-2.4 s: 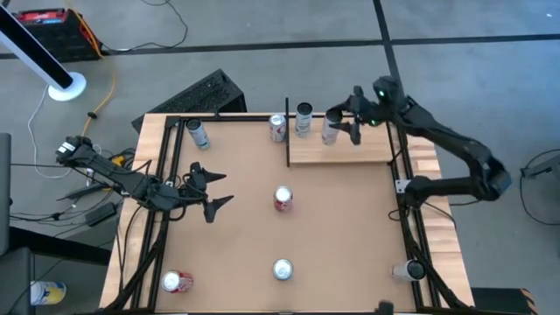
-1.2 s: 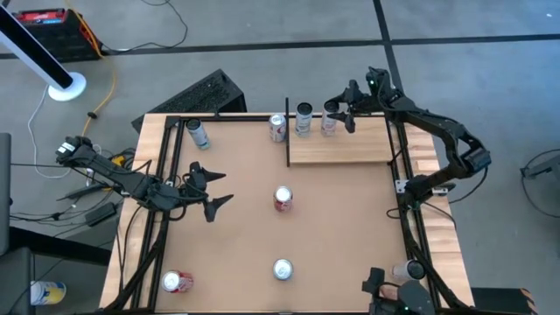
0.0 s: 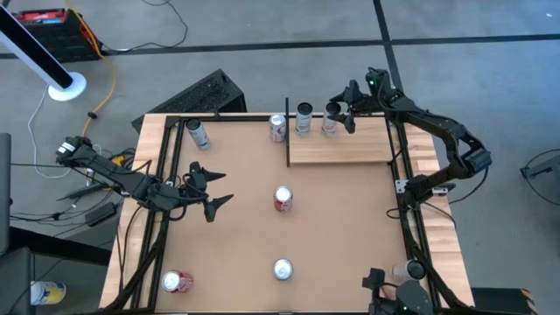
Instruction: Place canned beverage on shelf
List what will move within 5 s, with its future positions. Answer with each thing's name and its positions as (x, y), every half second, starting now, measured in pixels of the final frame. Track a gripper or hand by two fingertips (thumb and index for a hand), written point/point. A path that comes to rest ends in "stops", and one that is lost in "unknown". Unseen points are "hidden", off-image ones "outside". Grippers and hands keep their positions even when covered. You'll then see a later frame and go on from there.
slim silver can with blue label: (198, 134) (198, 134) (198, 134) (198, 134) (198, 134) (198, 134) (198, 134) (198, 135) (205, 139) (225, 154) (242, 201)
human hand: outside outside outside (509, 107)/(481, 116) (416, 16)/(400, 20) outside outside outside outside outside outside
robot's left gripper: (227, 175)/(234, 195) (227, 175)/(234, 195) (228, 176)/(234, 196) (232, 188)/(235, 208) (223, 161)/(236, 177) (187, 123)/(205, 125) (187, 121)/(206, 125) (187, 124)/(205, 128) (191, 126)/(204, 130) (217, 140)/(228, 146) (240, 192)/(242, 207)
robot's right gripper: (327, 117)/(330, 100) (327, 116)/(330, 99) (323, 136)/(320, 116) (325, 215)/(314, 196) (352, 242)/(341, 222) (347, 239)/(335, 219) (347, 235)/(335, 216) (347, 235)/(335, 216) (345, 233)/(333, 213) (339, 234)/(329, 216) (331, 237)/(321, 219)

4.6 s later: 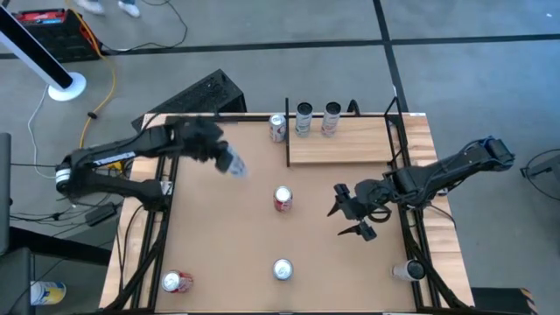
slim silver can with blue label: (232, 162) (245, 211) (257, 238) (260, 246) stops
robot's left gripper: (223, 148)/(232, 156) (244, 200)/(245, 215) (261, 223)/(261, 239) (262, 225)/(263, 246) (265, 225)/(266, 251) (262, 225)/(264, 251) (275, 216)/(273, 243) (249, 185)/(253, 211) (243, 185)/(247, 211) stops
robot's right gripper: (338, 235)/(328, 216) (329, 239)/(319, 221) (324, 249)/(313, 232) (323, 248)/(312, 231) (323, 248)/(312, 231) (324, 248)/(312, 231) (316, 249)/(305, 229) (272, 257)/(267, 236) (257, 252)/(257, 230) (260, 259)/(258, 235) (257, 256)/(256, 230)

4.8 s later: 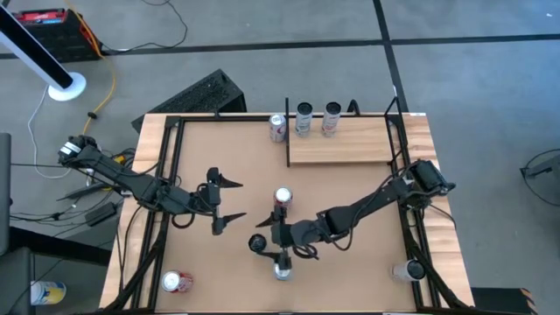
slim silver can with blue label: (257, 244) (257, 244) (257, 244) (258, 243) (296, 185) (309, 154) (306, 141) (305, 136) (306, 138) (307, 141) (306, 142)
robot's right gripper: (258, 254)/(257, 228) (257, 256)/(255, 230) (255, 254)/(255, 229) (257, 250)/(256, 232) (298, 200)/(297, 179) (314, 146)/(315, 131) (307, 137)/(307, 124) (305, 134)/(306, 121) (305, 138)/(306, 125) stops

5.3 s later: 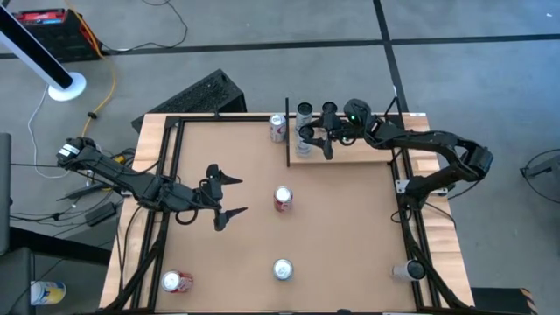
robot's right gripper: (303, 140)/(304, 127) (303, 140)/(304, 127) (304, 139)/(306, 126) (304, 147)/(305, 133) (302, 143)/(304, 129) (301, 145)/(304, 125) (308, 146)/(310, 124) (309, 166)/(310, 159) (300, 164)/(300, 164) (298, 155)/(298, 155) (301, 149)/(301, 149)

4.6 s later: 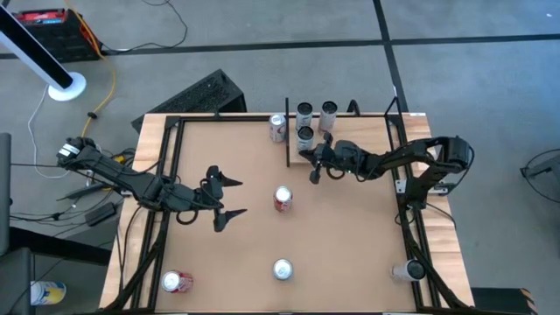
human hand: outside outside outside outside outside outside outside outside (257, 15)/(251, 21) (328, 51)/(324, 61) (436, 92)/(430, 103)
robot's left gripper: (243, 184)/(247, 209) (244, 184)/(247, 209) (243, 186)/(247, 211) (249, 191)/(253, 216) (256, 199)/(255, 224) (259, 198)/(257, 224) stops
robot's right gripper: (300, 152)/(300, 152) (300, 153)/(300, 153) (311, 184)/(311, 184) (369, 240)/(369, 240) (419, 269)/(419, 269) (427, 261)/(432, 255) (418, 272)/(432, 258) (417, 279)/(432, 262) (414, 278)/(430, 262) (409, 277)/(427, 262) (406, 281)/(422, 265)

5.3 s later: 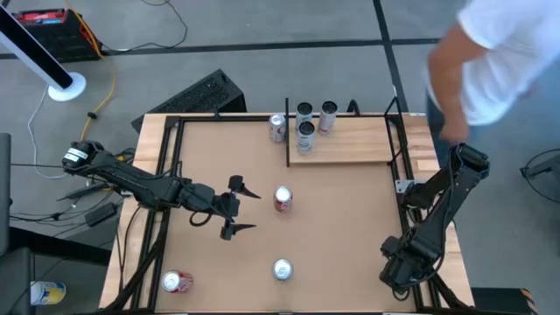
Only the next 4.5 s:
slim silver can with pink label: hidden hidden hidden (359, 228) (354, 194) (350, 161) (339, 165) (338, 175) stops
robot's right gripper: (408, 283)/(423, 265) (408, 276)/(417, 261) (396, 256)/(403, 240) (375, 231)/(380, 215) (370, 199)/(376, 185) (363, 167)/(370, 153) (353, 169)/(358, 156) (350, 178)/(354, 164) (349, 180)/(354, 163) (356, 179)/(363, 162)

